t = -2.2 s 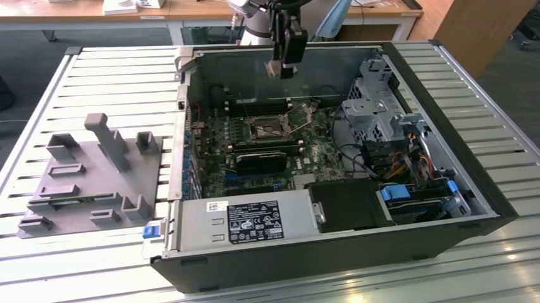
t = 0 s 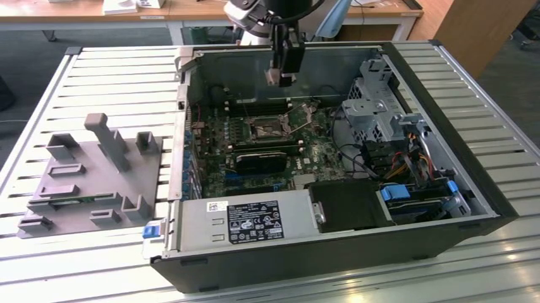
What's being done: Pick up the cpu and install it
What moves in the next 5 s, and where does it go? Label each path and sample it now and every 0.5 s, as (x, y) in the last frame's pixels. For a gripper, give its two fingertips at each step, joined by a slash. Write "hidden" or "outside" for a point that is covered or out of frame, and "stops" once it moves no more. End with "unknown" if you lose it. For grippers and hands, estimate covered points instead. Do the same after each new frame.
silver CPU chip: (276, 77) (275, 78) (274, 80) (274, 83) (273, 86) (273, 89) (273, 91) (273, 92) (272, 95) (271, 99) (270, 102)
gripper: (284, 95)/(279, 80) (284, 97)/(279, 81) (283, 98)/(278, 83) (283, 101)/(277, 86) (282, 104)/(277, 89) (282, 107)/(277, 92) (282, 109)/(276, 94) (281, 110)/(276, 95) (280, 113)/(275, 98) (278, 116)/(273, 101) (277, 119)/(272, 104)

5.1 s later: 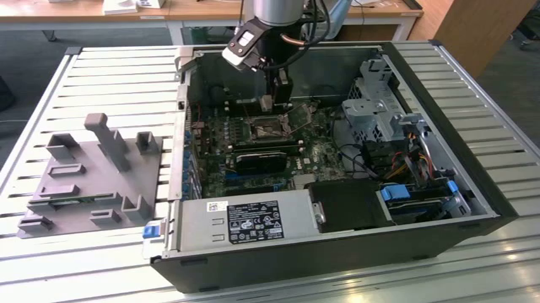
silver CPU chip: (270, 103) (270, 105) (270, 107) (270, 109) (270, 111) (269, 113) (269, 115) (268, 117) (267, 118) stops
gripper: (277, 120)/(272, 105) (277, 122)/(272, 108) (277, 125)/(272, 110) (276, 126)/(272, 111) (276, 127)/(271, 113) (275, 130)/(271, 115) (275, 132)/(271, 117) (273, 134)/(269, 119) (272, 135)/(268, 120) stops

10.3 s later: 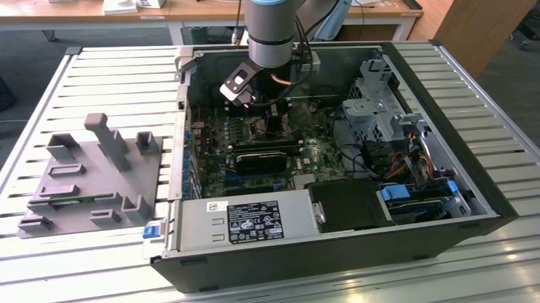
gripper: (271, 143)/(268, 127) (271, 143)/(268, 127) (271, 143)/(268, 128) (271, 143)/(268, 128) (271, 144)/(268, 127) (271, 143)/(268, 126) (271, 142)/(268, 125) (271, 138)/(269, 128) (270, 134)/(269, 131) stops

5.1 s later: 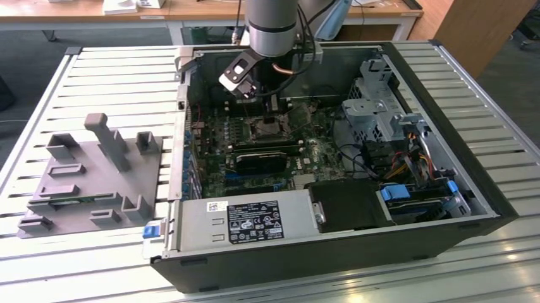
gripper: (270, 130)/(270, 130) (270, 129)/(270, 129) (270, 128)/(270, 128) (270, 126)/(270, 126) (270, 124)/(270, 123) (270, 120)/(270, 120) (271, 117)/(271, 116) (271, 116)/(271, 116) (272, 117)/(272, 117) (277, 117)/(277, 116) (282, 116)/(282, 116)

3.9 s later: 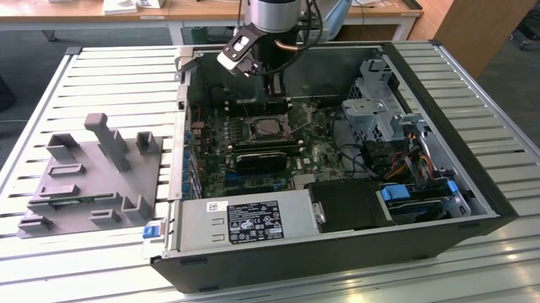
gripper: (272, 117)/(271, 117) (276, 117)/(276, 117) (282, 116)/(282, 116) (284, 116)/(284, 116) (288, 117)/(288, 116) (292, 116)/(292, 116) (297, 116)/(297, 116) (300, 116)/(300, 115) (303, 116)/(303, 115) stops

